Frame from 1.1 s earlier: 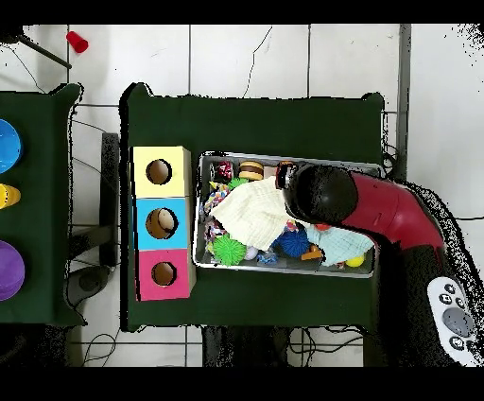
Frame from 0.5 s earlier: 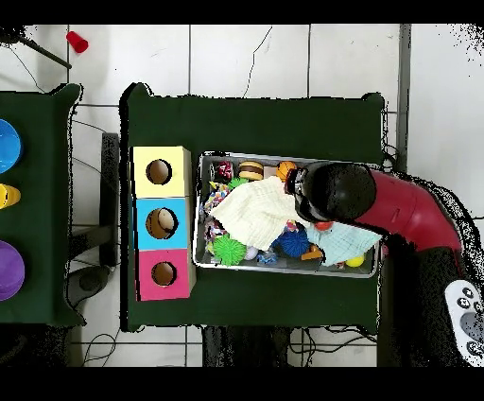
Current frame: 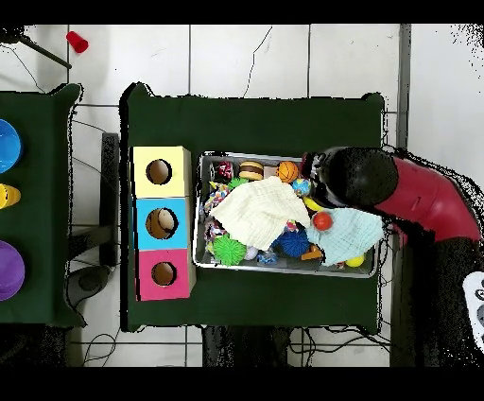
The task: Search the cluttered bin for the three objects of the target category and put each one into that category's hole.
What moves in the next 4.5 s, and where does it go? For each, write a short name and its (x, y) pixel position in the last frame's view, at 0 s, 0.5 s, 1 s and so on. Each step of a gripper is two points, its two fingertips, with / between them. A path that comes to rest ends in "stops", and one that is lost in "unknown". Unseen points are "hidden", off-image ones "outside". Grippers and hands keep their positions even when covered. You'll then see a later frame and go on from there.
gripper: (316, 162)/(333, 165) (320, 149)/(337, 152) (319, 142)/(334, 145) (309, 143)/(324, 146) (305, 145)/(319, 148) (302, 143)/(316, 146) (306, 133)/(321, 136) (308, 130)/(323, 133) (304, 143)/(319, 146) (299, 167)/(313, 169)

